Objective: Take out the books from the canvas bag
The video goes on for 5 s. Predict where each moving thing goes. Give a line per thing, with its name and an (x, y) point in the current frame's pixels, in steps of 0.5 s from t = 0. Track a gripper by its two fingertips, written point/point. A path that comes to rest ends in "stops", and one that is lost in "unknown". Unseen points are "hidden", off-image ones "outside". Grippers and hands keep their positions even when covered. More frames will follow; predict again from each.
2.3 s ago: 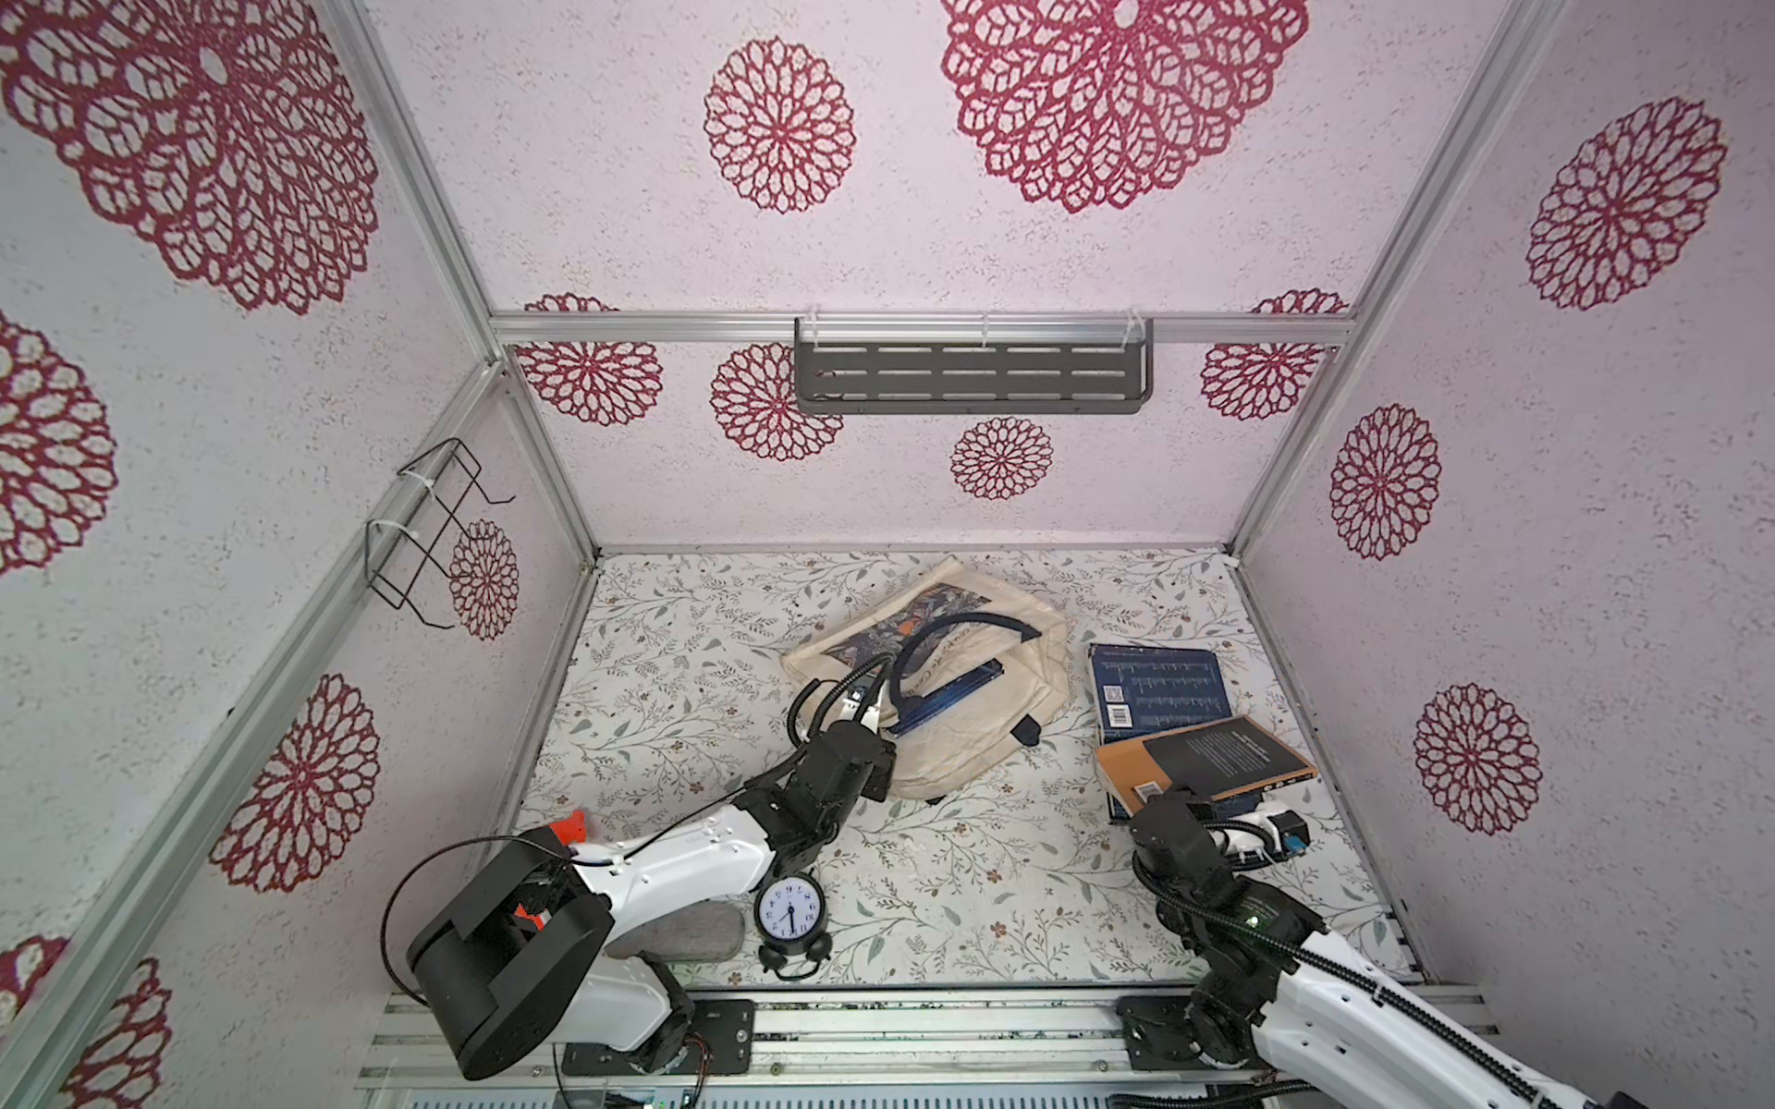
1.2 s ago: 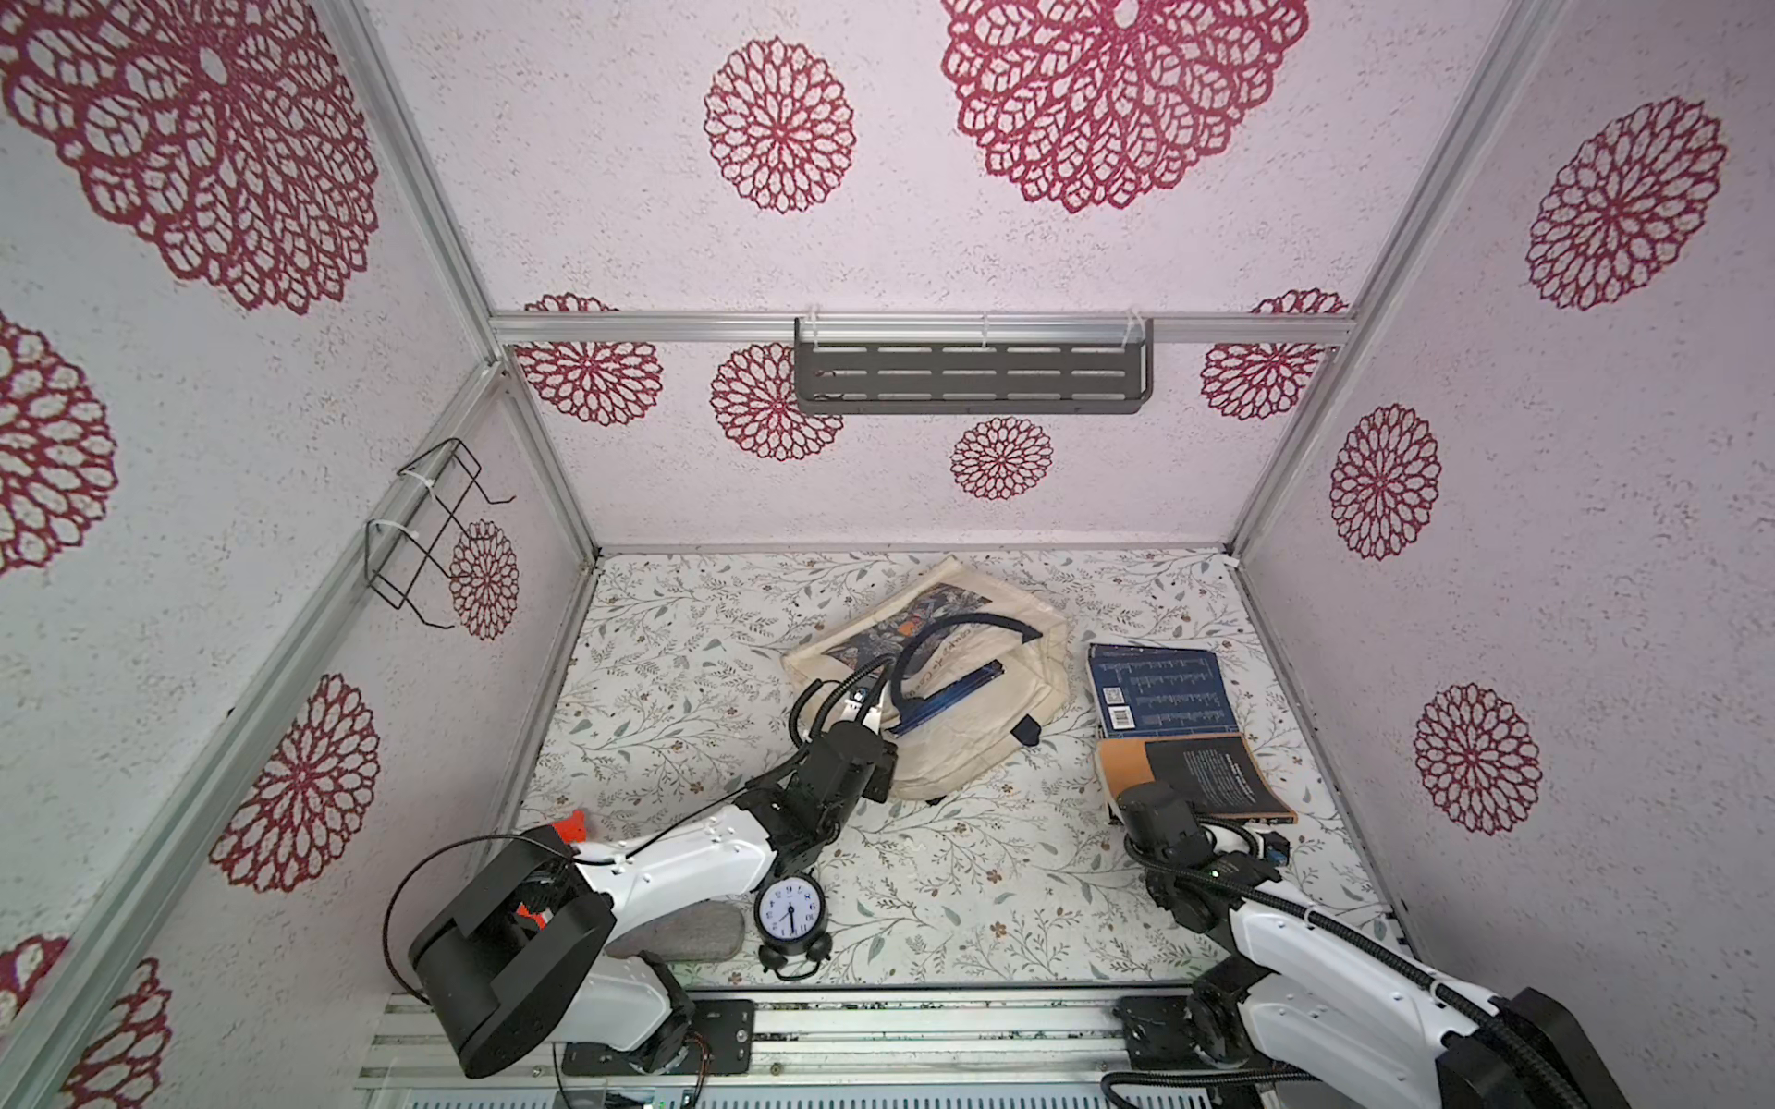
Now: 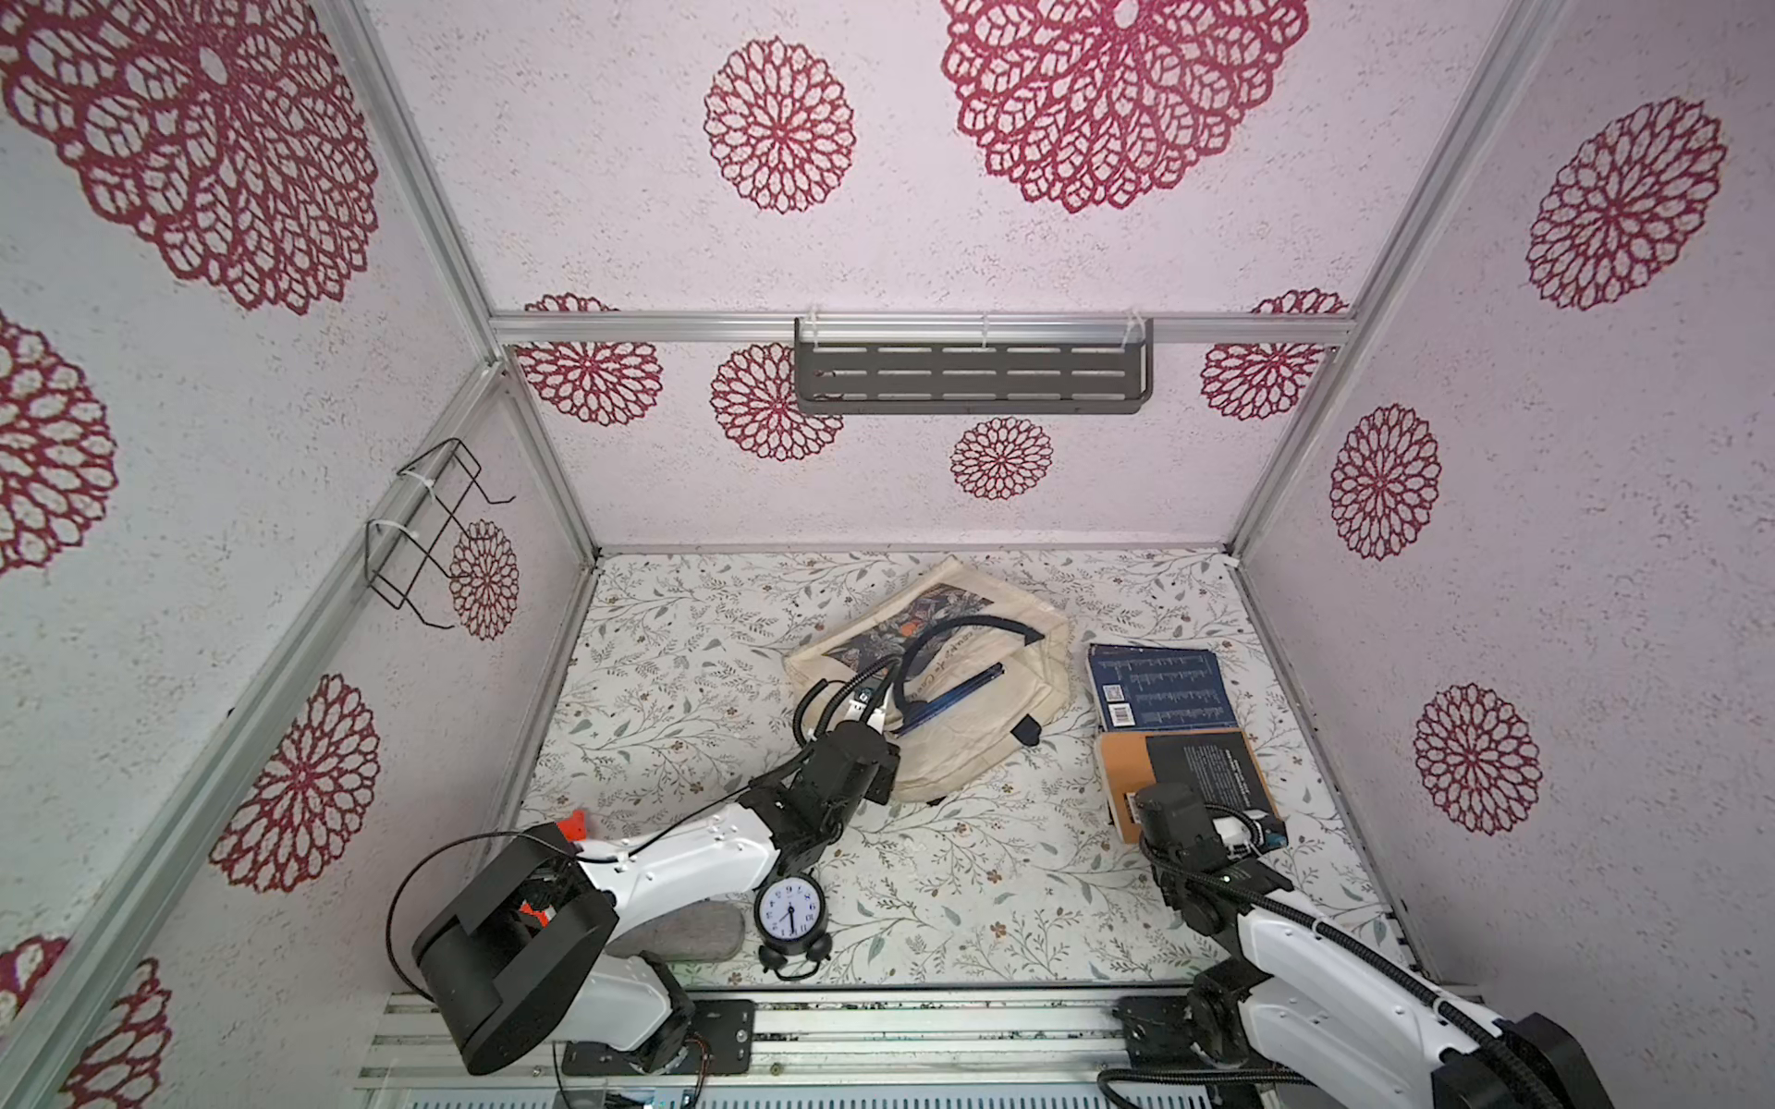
robot's right gripper: (1164, 790)/(1173, 837) (1156, 778)/(1166, 829) (1155, 768)/(1173, 837) (1133, 737)/(1167, 797) (1044, 712)/(1078, 748) (962, 708)/(1000, 736) (927, 699)/(966, 726) (914, 692)/(950, 716) (900, 683)/(927, 703) (903, 674)/(919, 688) (898, 658)/(912, 671)

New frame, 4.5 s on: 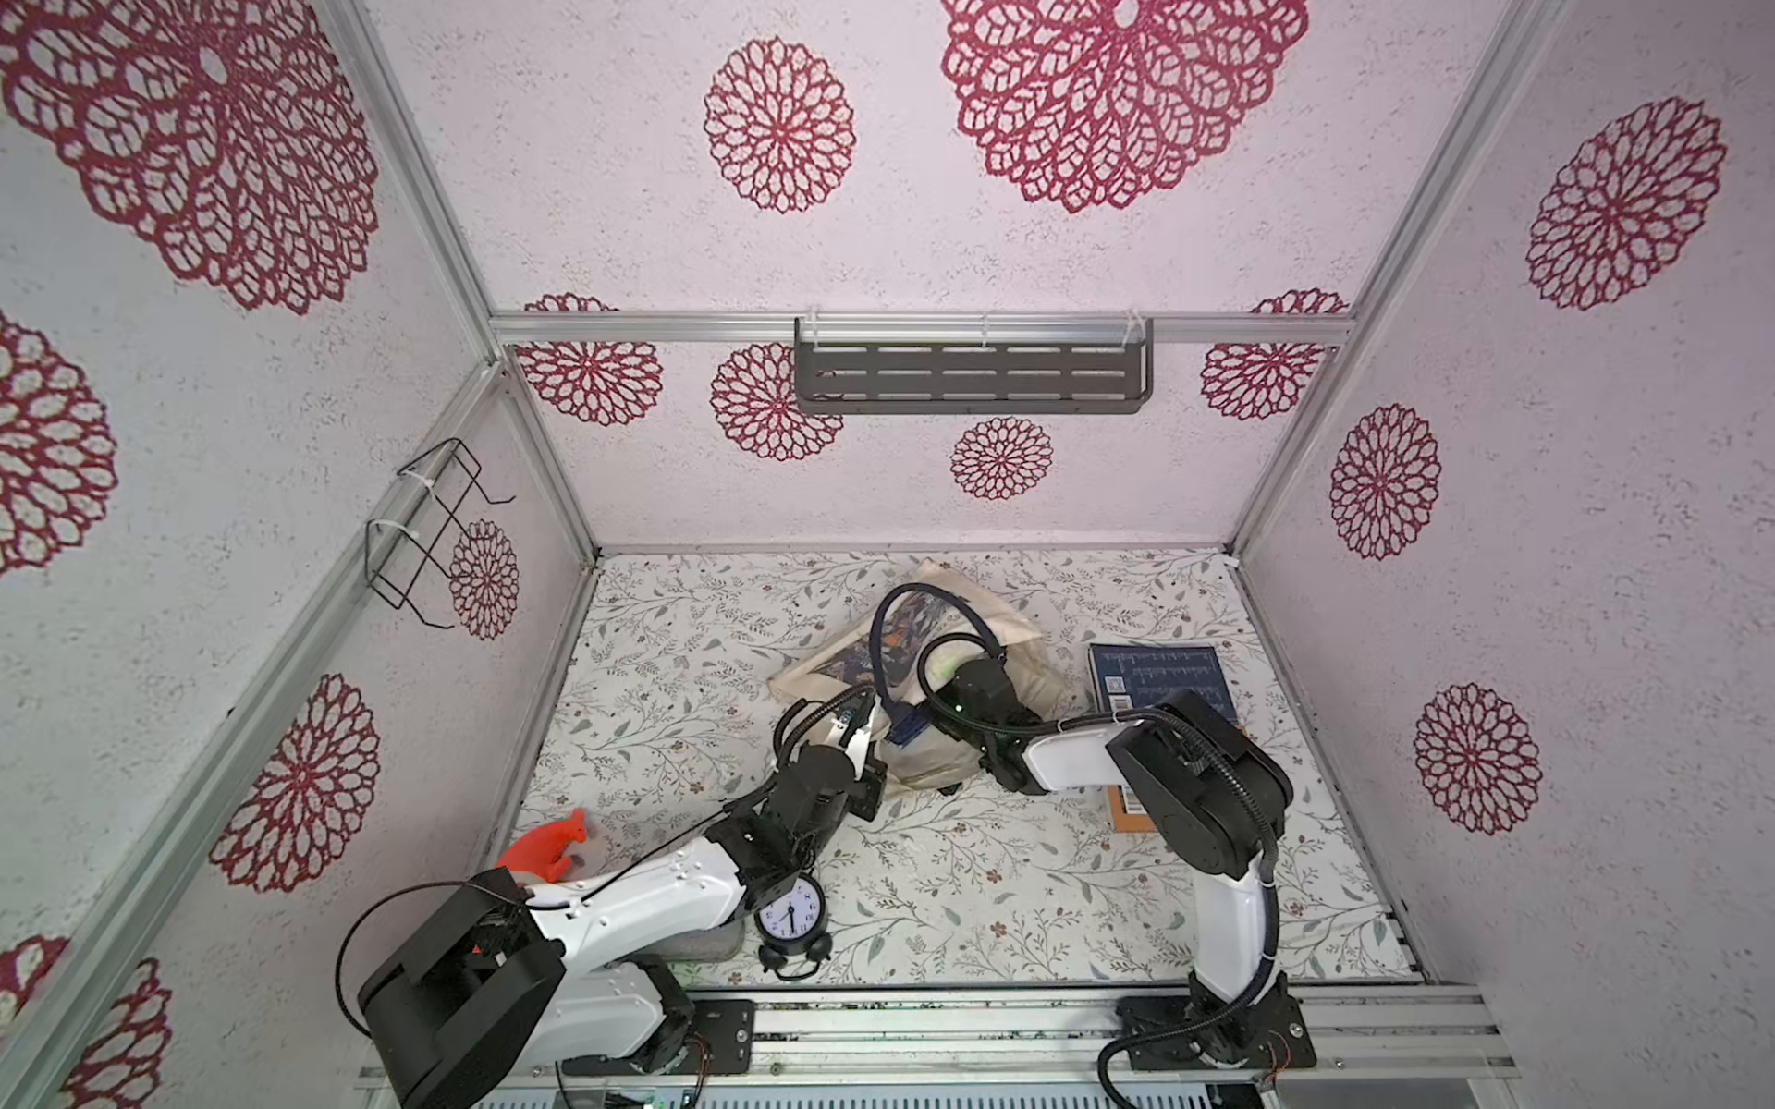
cream canvas bag with navy handles: (921, 676) (918, 676) (911, 676) (909, 676) (902, 675) (893, 671) (893, 671) (894, 671) (893, 671) (883, 669) (867, 667)
robot's right gripper: (903, 672)/(918, 685) (899, 660)/(914, 673) (907, 675)/(927, 692) (884, 672)/(903, 687) (879, 673)/(890, 682) (869, 657)/(878, 665) (872, 665)/(887, 676) (863, 661)/(874, 671) (859, 669)/(873, 681) (854, 687)/(869, 699) (843, 678)/(852, 684)

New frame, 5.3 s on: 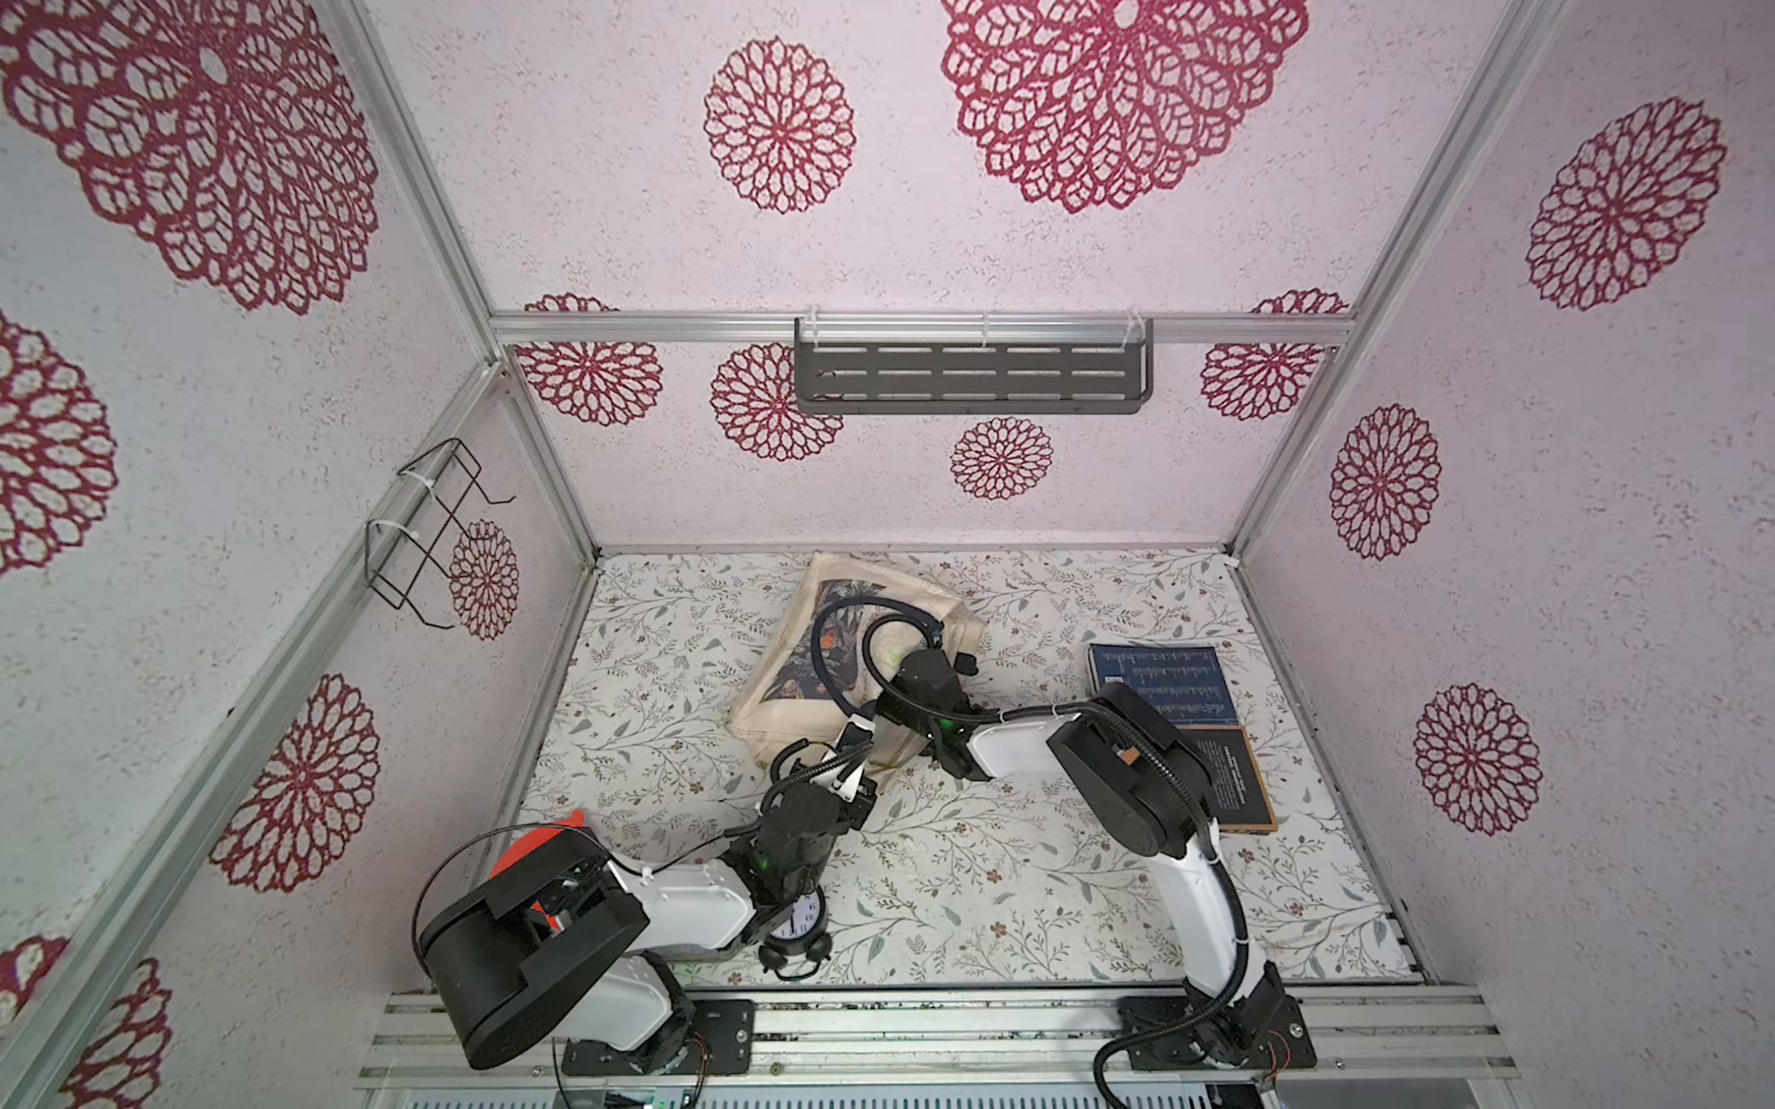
blue book with white text and barcodes: hidden hidden (885, 674) (928, 676) (965, 674) (1132, 640) (1184, 682) (1178, 678) (1168, 678) stops
robot's left gripper: (856, 739)/(861, 741) (845, 742)/(850, 744) (839, 734)/(844, 736) (838, 724)/(844, 726) (838, 723)/(843, 725) (833, 720)/(838, 722) (836, 720)/(842, 721) (840, 721)/(845, 722) (844, 720)/(849, 722) (843, 720)/(850, 723) (846, 717)/(915, 744)
robot's right gripper: (845, 664)/(848, 666) (866, 671)/(869, 673) (917, 676)/(919, 678) (965, 689)/(967, 691) (999, 687)/(1002, 689) (1149, 673)/(1151, 676) (1194, 703)/(1195, 708) (1191, 717)/(1191, 721) (1173, 698)/(1173, 714) (1169, 679)/(1169, 721) (1129, 663)/(1151, 721)

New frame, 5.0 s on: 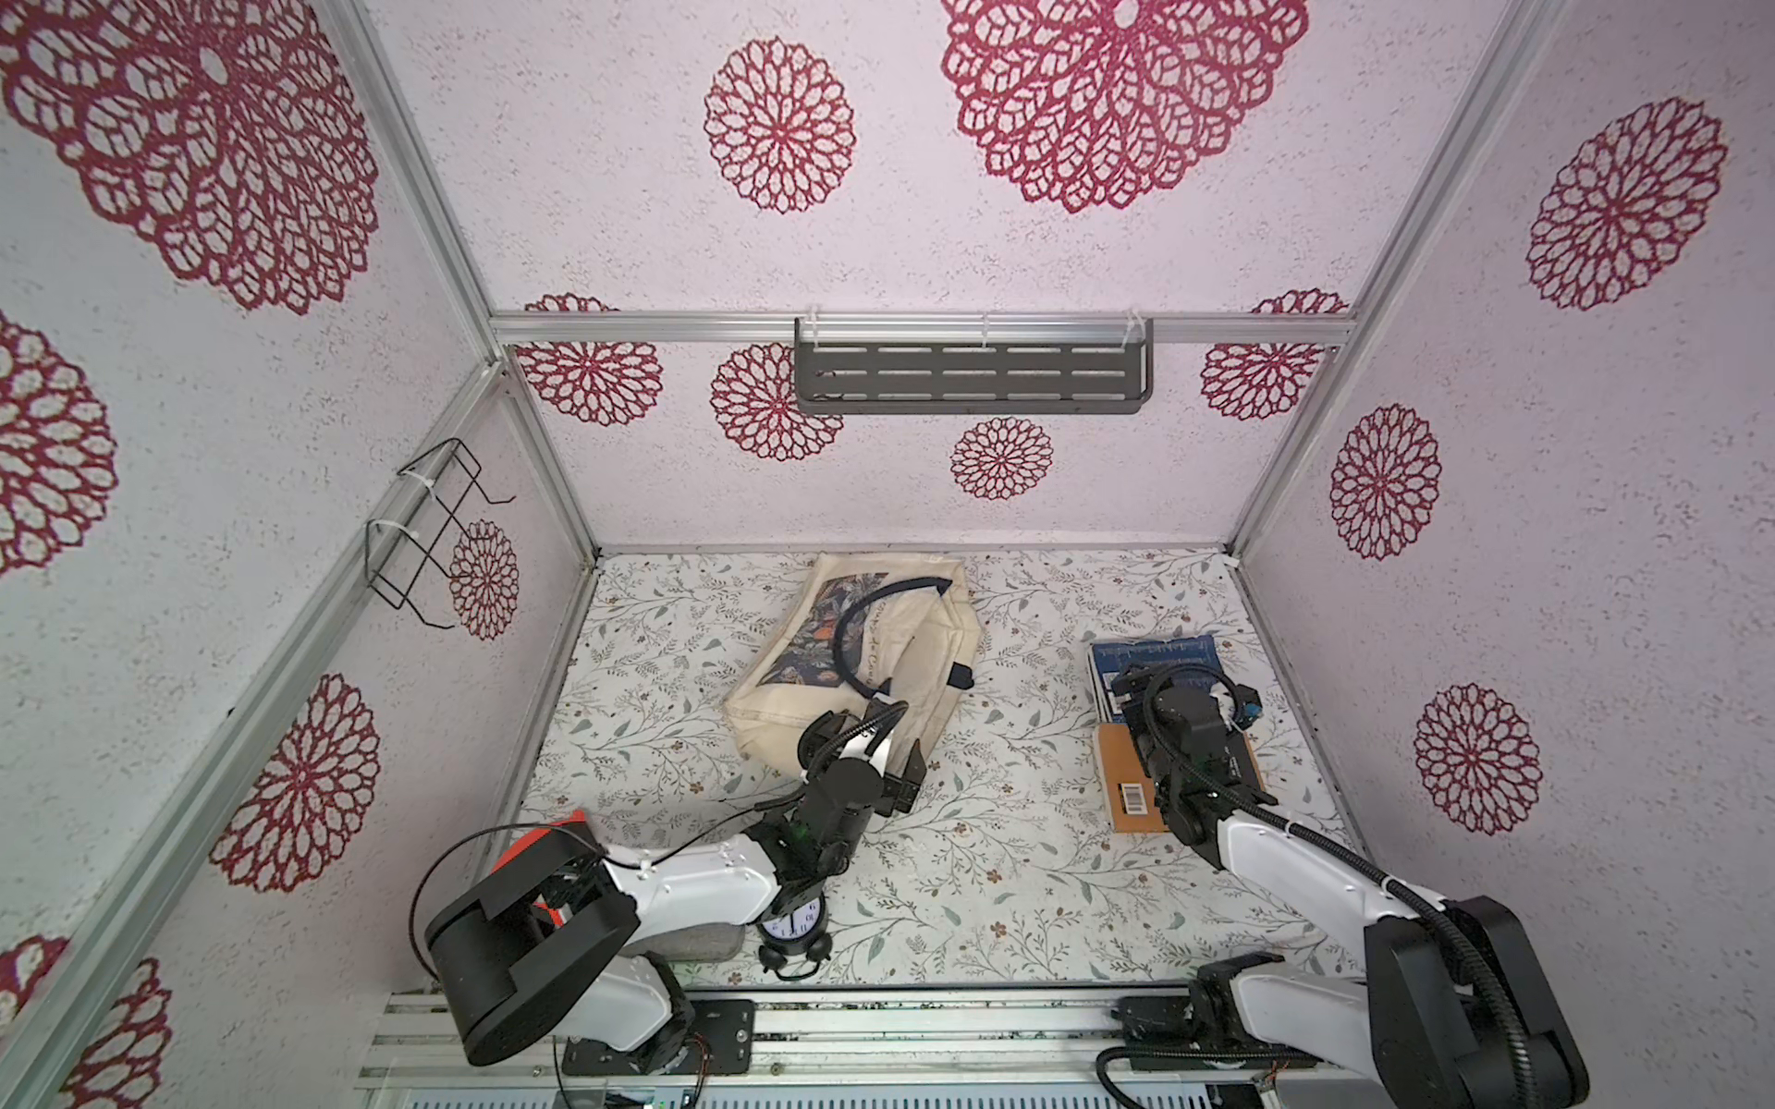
cream canvas bag with navy handles: (854, 668) (860, 668) (864, 676) (866, 681) (858, 674) (862, 678) (875, 689) (885, 699) stops
robot's left gripper: (846, 717)/(915, 744) (907, 685)/(979, 728) (929, 632)/(981, 678) (894, 657)/(927, 695) (883, 639)/(886, 642) (899, 622)/(901, 625) (926, 606)/(929, 609) (923, 607)/(927, 610) (927, 618)/(930, 621) stops
robot's right gripper: (1129, 664)/(1151, 721) (1132, 685)/(1170, 733) (1162, 693)/(1204, 740) (1159, 699)/(1202, 745) (1114, 698)/(1154, 735) (996, 730)/(1036, 745) (919, 726)/(960, 743) (886, 705)/(925, 732) (870, 700)/(907, 728) (882, 694)/(908, 722) (886, 681)/(905, 700)

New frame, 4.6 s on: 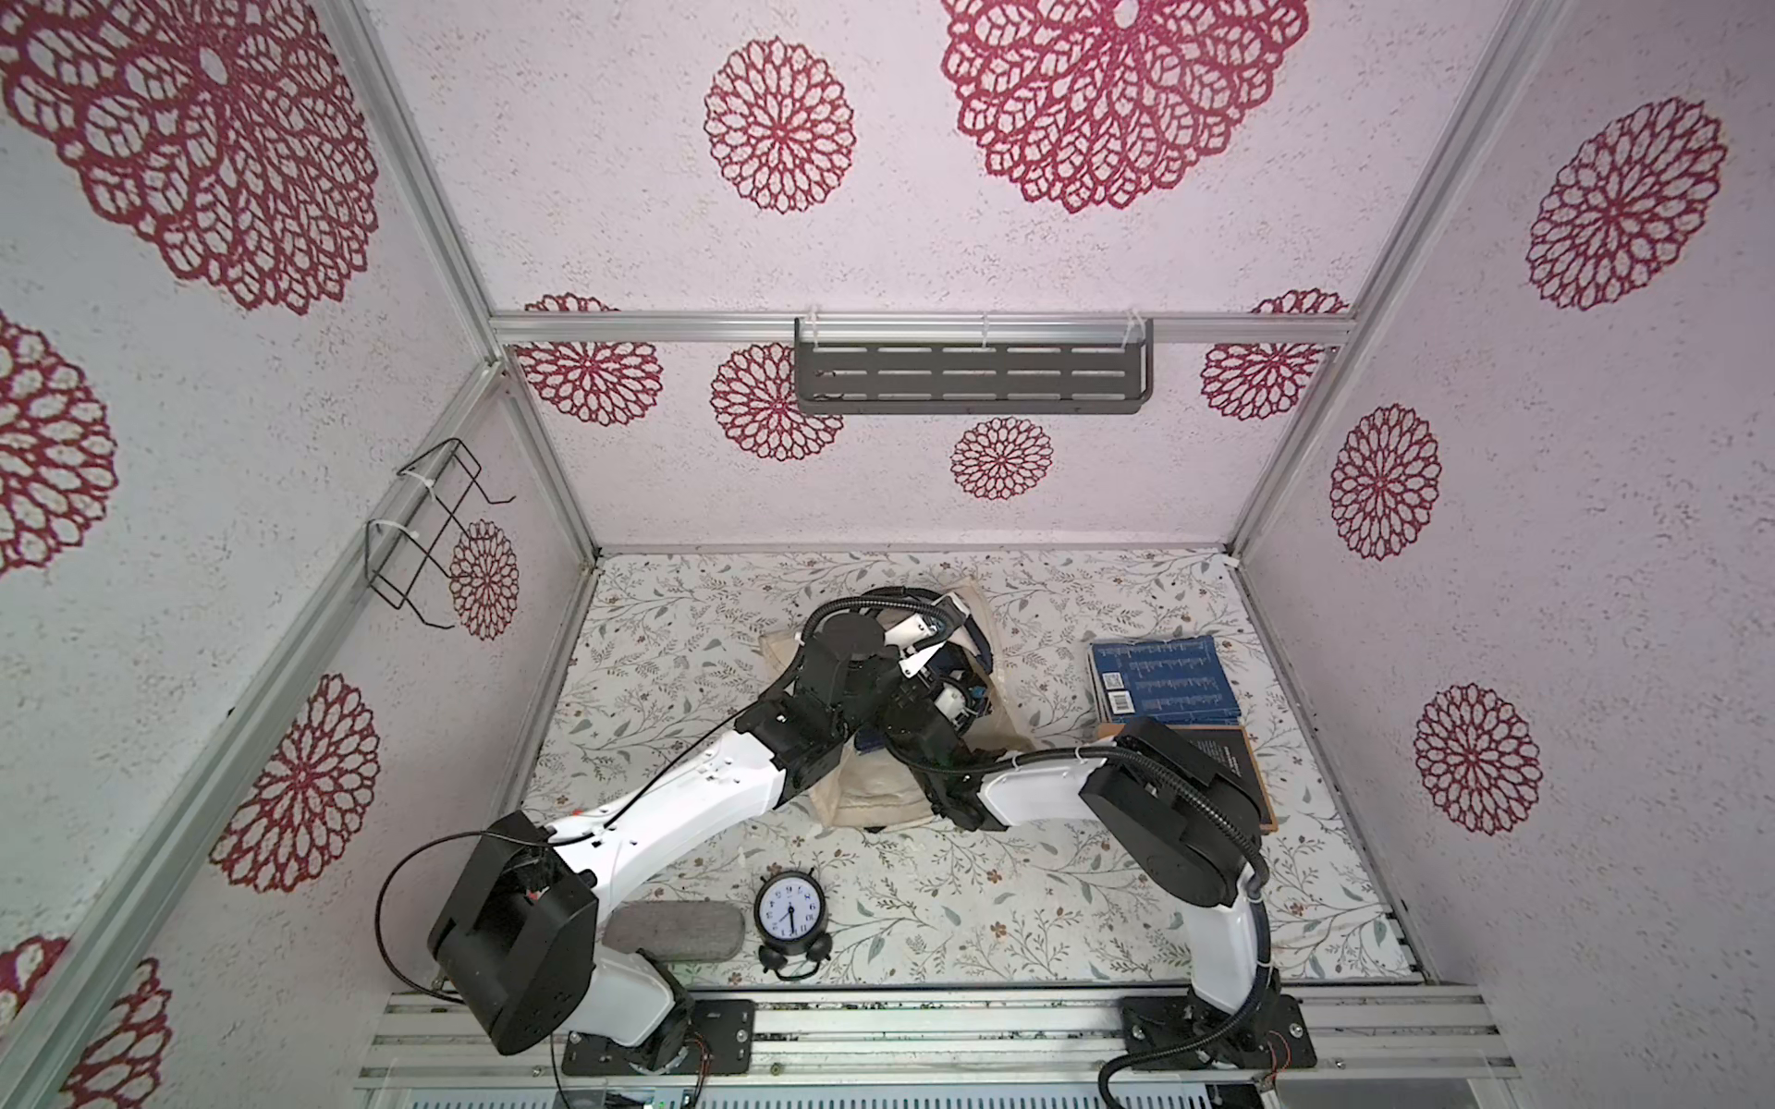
navy book with yellow label: (907, 696) (905, 694) (904, 694) (905, 697) (907, 699) (907, 699) (907, 698) (904, 693) (905, 693) (910, 690) (967, 706)
robot's right gripper: (883, 692)/(908, 719) (887, 680)/(905, 698) (884, 667)/(897, 682) (876, 630)/(886, 645) (875, 684)/(894, 706) (869, 701)/(886, 728) (878, 694)/(891, 717) (881, 664)/(895, 680) (877, 650)/(882, 656) (902, 688)/(906, 692) (960, 713)/(964, 714)

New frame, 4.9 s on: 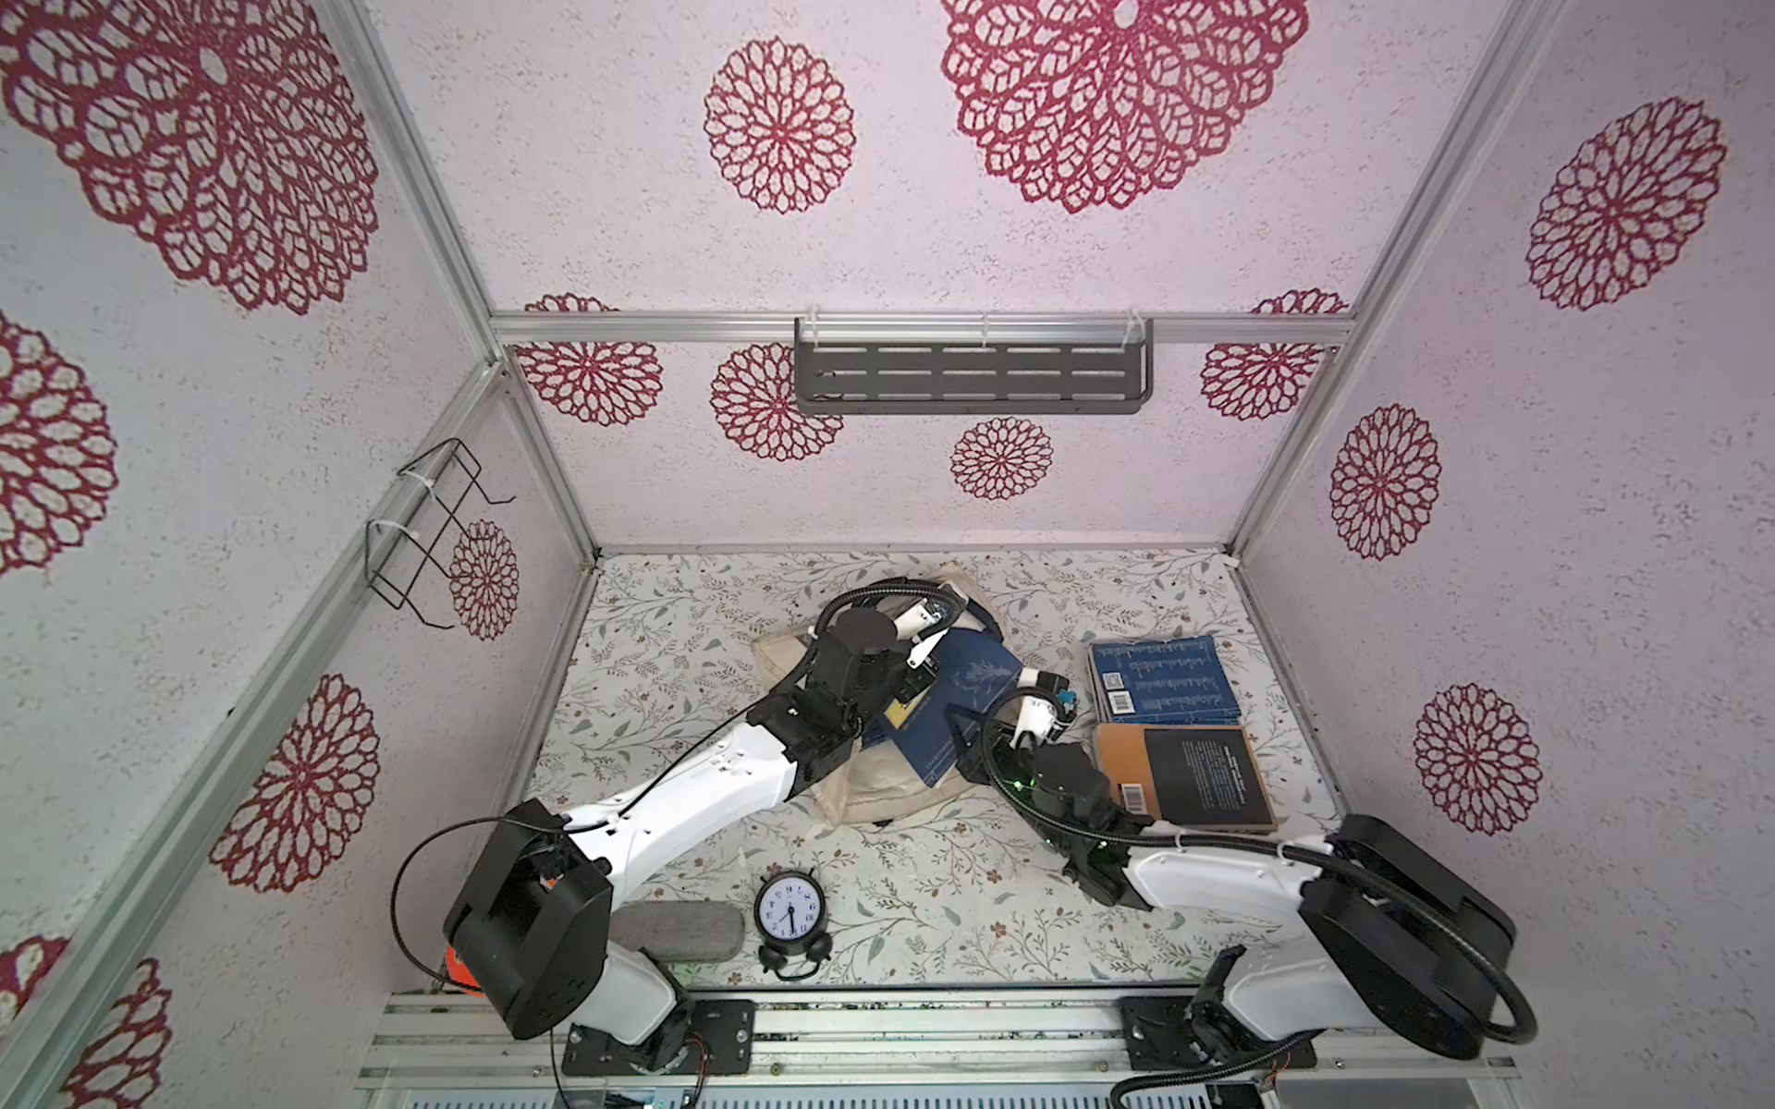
navy book with yellow label: (949, 704) (1086, 717) (1184, 740) (1180, 766) (1181, 769) stops
robot's right gripper: (949, 707)/(954, 709) (1097, 721)/(1102, 722) (1168, 757)/(1171, 762) (1171, 784)/(1172, 790) (1175, 781)/(1176, 788) (1180, 759)/(1186, 797) (1175, 743)/(1190, 807) (1168, 765)/(1193, 835) (1172, 754)/(1202, 821) (1052, 748)/(1088, 786) (938, 756)/(980, 782)

